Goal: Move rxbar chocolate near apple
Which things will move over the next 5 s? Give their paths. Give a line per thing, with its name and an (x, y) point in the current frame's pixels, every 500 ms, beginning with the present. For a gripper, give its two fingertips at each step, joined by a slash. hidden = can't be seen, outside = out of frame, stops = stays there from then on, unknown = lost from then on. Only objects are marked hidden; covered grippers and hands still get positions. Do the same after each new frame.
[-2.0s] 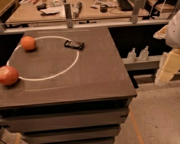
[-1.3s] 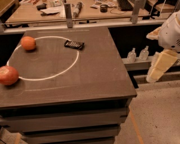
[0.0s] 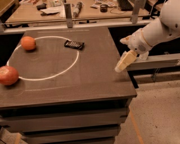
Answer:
robot gripper with cream fingers: (117, 70)/(121, 41) (98, 64)/(103, 37) (73, 61)/(79, 37) (73, 60)/(80, 36) (74, 56)/(84, 33) (73, 54)/(86, 34) (72, 53)/(85, 36) (71, 51)/(81, 39) (71, 49)/(77, 41) (73, 47)/(75, 43) (72, 47)/(75, 42)

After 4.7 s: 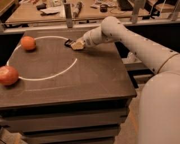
black rxbar chocolate bar: (74, 45) (74, 45) (73, 37) (69, 31) (57, 41) (51, 47) (47, 53) (42, 58) (33, 66) (33, 73) (33, 75)
robot gripper with cream fingers: (73, 47)/(75, 43) (72, 46)/(75, 42) (71, 40)/(73, 35) (68, 34)/(70, 28) (56, 44)/(58, 38) (51, 50)/(53, 44) (47, 56)/(50, 48) (43, 61)/(45, 53) (33, 69)/(36, 61) (33, 76)/(36, 68) (32, 79)/(35, 71)

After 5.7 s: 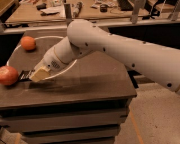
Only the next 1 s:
black rxbar chocolate bar: (32, 76) (41, 82) (41, 82)
robot gripper with cream fingers: (31, 79)/(34, 71) (29, 85)/(38, 63) (28, 90)/(42, 56)

